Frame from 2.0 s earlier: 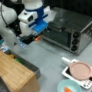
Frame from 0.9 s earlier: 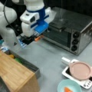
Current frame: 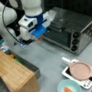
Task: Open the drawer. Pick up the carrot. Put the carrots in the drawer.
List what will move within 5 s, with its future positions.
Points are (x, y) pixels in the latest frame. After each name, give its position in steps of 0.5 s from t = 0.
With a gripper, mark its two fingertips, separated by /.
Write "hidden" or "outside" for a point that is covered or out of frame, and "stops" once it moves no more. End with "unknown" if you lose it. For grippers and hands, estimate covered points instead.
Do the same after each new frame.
gray drawer: (22, 65) (22, 65) (22, 65) (22, 65) (22, 65) (22, 65) (22, 65) (23, 65) (24, 64) (25, 63) (26, 62)
gripper: (33, 41)/(43, 34) (27, 43)/(36, 36) (23, 48)/(32, 40) (19, 54)/(29, 46) (20, 56)/(29, 48) (21, 60)/(30, 51) (22, 61)/(31, 53) (24, 59)/(33, 51) (28, 57)/(37, 49) (29, 56)/(38, 48) (32, 54)/(41, 47)

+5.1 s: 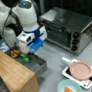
gripper: (33, 54)/(41, 47) (33, 53)/(41, 46) (33, 53)/(42, 46) (34, 50)/(43, 43) (38, 52)/(46, 44) (44, 54)/(53, 46) (50, 58)/(59, 49) (54, 65)/(63, 55) (56, 71)/(65, 62) (58, 78)/(67, 68) (59, 81)/(68, 71)

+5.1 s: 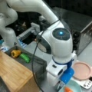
gripper: (59, 82)/(68, 72) (59, 86)/(68, 76) (59, 88)/(68, 78) (61, 90)/(70, 80) (61, 90)/(70, 81) outside/(72, 83) outside/(72, 83) outside/(72, 84) outside/(73, 86) outside/(74, 87) outside/(74, 87)

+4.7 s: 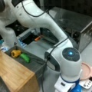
gripper: outside/(74, 87) outside/(74, 87) outside/(74, 86) outside/(73, 89) outside/(73, 89) outside/(74, 88) (71, 90)/(74, 87) (70, 89)/(74, 84) (70, 84)/(73, 80) (69, 78)/(72, 74) (66, 71)/(69, 66)

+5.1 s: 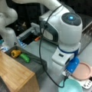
orange carrot: hidden hidden hidden (45, 57) (44, 58) (40, 57) (36, 55) hidden hidden (33, 59) (32, 60)
gripper: (65, 69)/(68, 65) (55, 62)/(59, 58) (52, 61)/(55, 57) (45, 59)/(49, 56) (43, 60)/(47, 56) (39, 60)/(43, 56) (35, 58)/(39, 54) (34, 59)/(37, 54) (33, 61)/(35, 56) (33, 62)/(33, 57) (35, 64)/(33, 60)

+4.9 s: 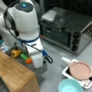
orange carrot: (31, 60) (34, 63) (34, 63) (34, 62) (31, 61) (30, 60) (29, 61) (31, 65) stops
gripper: (34, 63)/(33, 59) (39, 65)/(35, 62) (39, 65)/(34, 63) (38, 64)/(33, 62) (36, 62)/(31, 59) (34, 62)/(30, 59) (33, 62)/(29, 59) (36, 63)/(27, 58) (37, 62)/(28, 56) (37, 61)/(30, 54) (37, 62)/(34, 53)

